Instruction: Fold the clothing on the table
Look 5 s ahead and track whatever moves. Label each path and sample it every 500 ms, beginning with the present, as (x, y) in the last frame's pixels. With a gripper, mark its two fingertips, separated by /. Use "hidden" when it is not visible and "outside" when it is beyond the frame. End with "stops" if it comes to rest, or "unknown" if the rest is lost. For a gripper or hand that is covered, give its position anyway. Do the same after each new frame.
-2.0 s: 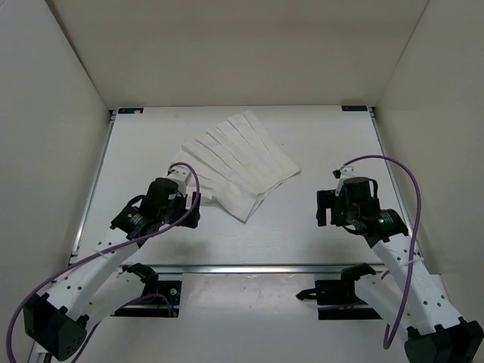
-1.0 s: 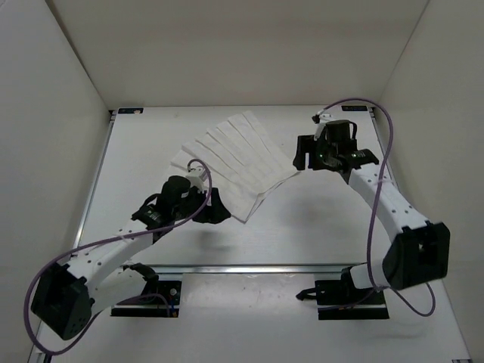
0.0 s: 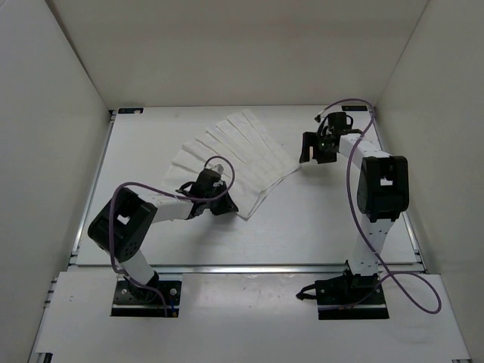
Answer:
white pleated skirt: (231, 165) (224, 165) (228, 163) (245, 146) (250, 111) (247, 108) (240, 181) (247, 197) (247, 208) (249, 191) (248, 176)
robot's left gripper: (236, 209)/(236, 209) (224, 212)/(224, 212) (220, 213)/(220, 213) (203, 134)/(203, 134) (216, 115)/(216, 115) (208, 121)/(208, 121) (210, 215)/(210, 215) (201, 223)/(201, 223) (198, 247)/(198, 247) (202, 196)/(202, 196) (203, 183)/(203, 183)
robot's right gripper: (300, 162)/(315, 162) (283, 170)/(293, 170) (287, 176)/(287, 176) (304, 134)/(304, 134) (294, 108)/(294, 108) (300, 115)/(300, 115) (292, 213)/(293, 213) (298, 231)/(298, 231) (298, 253)/(299, 253) (303, 207)/(303, 207) (299, 184)/(299, 184)

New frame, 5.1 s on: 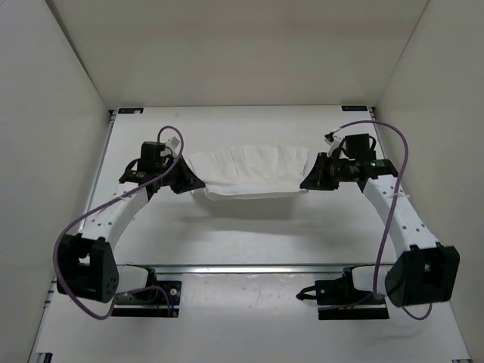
white pleated skirt: (248, 172) (251, 194) (248, 189) (247, 187) (247, 187) (247, 187) (249, 190) (250, 191) (250, 191) (251, 194) (252, 196)
robot's left gripper: (204, 183)/(204, 183) (203, 192)/(203, 192) (205, 181)/(207, 179) (200, 168)/(211, 157) (203, 179)/(211, 175) (214, 195)/(222, 190) stops
robot's right gripper: (302, 187)/(302, 187) (308, 208)/(308, 208) (288, 164)/(294, 167) (292, 163)/(303, 166) (308, 178)/(308, 178) (297, 186)/(297, 186) (300, 207)/(300, 207) (300, 214)/(306, 217) (293, 204)/(300, 206) (293, 215)/(293, 215) (296, 217)/(302, 220)

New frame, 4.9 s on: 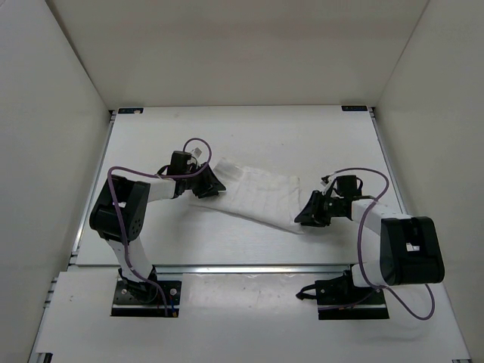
white pleated skirt: (252, 196) (252, 196) (253, 196) (254, 193) (256, 189) (256, 189) (256, 188) (272, 181) (266, 176) (259, 174) (259, 174)
robot's left gripper: (216, 193)/(224, 188) (217, 193)/(225, 188) (217, 194)/(225, 189) (214, 195)/(228, 186) (196, 213)/(214, 204) (192, 216)/(204, 208) (201, 210)/(201, 210) (217, 204)/(217, 204) (240, 193)/(240, 193) (241, 194)/(241, 194) (238, 196)/(241, 194)
robot's right gripper: (295, 220)/(298, 222) (299, 220)/(309, 227) (291, 223)/(297, 232) (309, 202)/(309, 202) (303, 200)/(315, 209) (304, 207)/(316, 217) (303, 198)/(313, 208) (323, 198)/(323, 198) (283, 154)/(283, 154) (244, 187)/(244, 187) (237, 183)/(244, 183)

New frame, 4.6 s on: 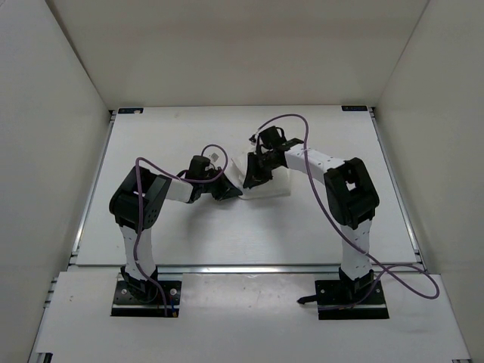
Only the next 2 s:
robot's left gripper: (241, 194)/(241, 194) (235, 198)/(238, 195) (219, 203)/(226, 196) (206, 193)/(212, 187) (204, 201)/(219, 193)
robot's right gripper: (244, 187)/(245, 187) (243, 175)/(248, 175) (257, 172)/(257, 172) (250, 168)/(250, 168) (277, 169)/(279, 170)

